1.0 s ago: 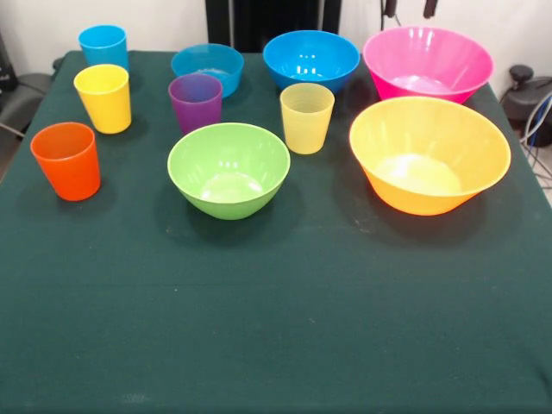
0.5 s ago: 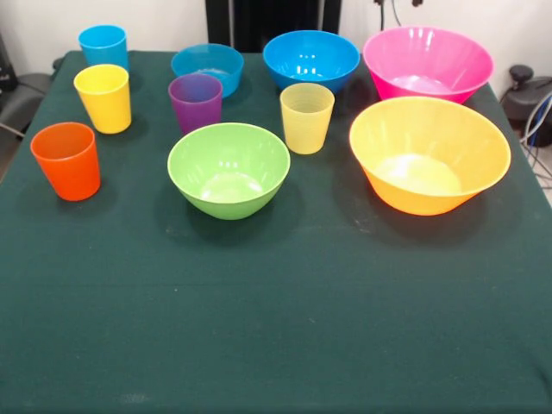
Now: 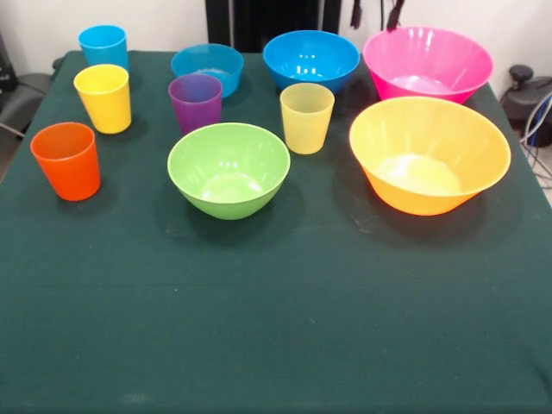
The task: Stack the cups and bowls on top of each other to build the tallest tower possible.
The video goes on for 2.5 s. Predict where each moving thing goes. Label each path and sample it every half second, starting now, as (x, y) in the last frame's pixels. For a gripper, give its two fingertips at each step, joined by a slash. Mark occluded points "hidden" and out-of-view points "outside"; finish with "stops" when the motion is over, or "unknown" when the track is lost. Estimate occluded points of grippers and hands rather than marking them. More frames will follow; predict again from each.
blue bowl: (311, 62) (305, 59) (302, 50) (301, 43) stops
pink bowl: (427, 68) (420, 63) (395, 51) (382, 48) stops
gripper: (389, 31)/(362, 29) (359, 61)/(334, 59) (342, 79)/(318, 77) stops

